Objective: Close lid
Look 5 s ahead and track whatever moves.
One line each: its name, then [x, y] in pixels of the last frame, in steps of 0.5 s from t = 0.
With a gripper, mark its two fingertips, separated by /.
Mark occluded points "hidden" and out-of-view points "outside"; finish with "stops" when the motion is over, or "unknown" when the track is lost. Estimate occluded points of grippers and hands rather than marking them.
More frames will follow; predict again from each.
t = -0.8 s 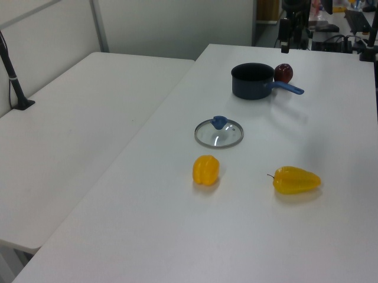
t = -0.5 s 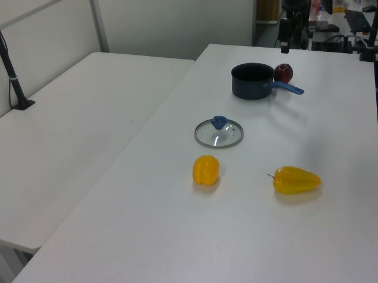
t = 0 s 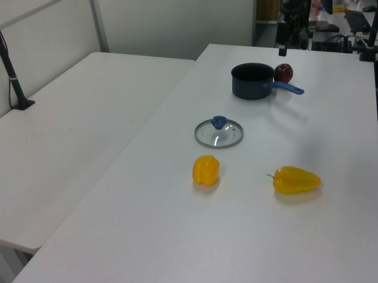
glass lid with blue knob: [219, 132] [219, 132] [219, 132] [219, 132] [219, 132] [218, 132] [224, 114] [240, 77] [257, 61] [255, 61] [252, 66]
black robot gripper: [282, 55]/[295, 45] [255, 83]/[268, 73] [231, 108]/[245, 97] [219, 123]/[232, 112] [215, 128]/[226, 119] [214, 127]/[223, 121] [219, 109]/[229, 103] [234, 69]/[244, 65] [251, 54]/[261, 51] [251, 55]/[261, 52] [248, 60]/[258, 57]

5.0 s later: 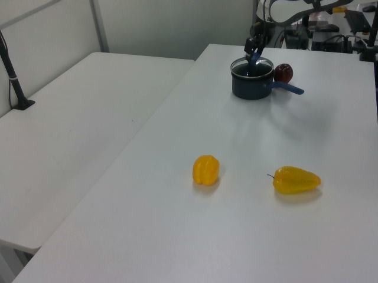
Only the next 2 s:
black robot gripper: [248, 61]/[258, 57] [248, 62]/[259, 58] [249, 62]/[260, 57] [249, 59]/[264, 51] [251, 54]/[264, 43]

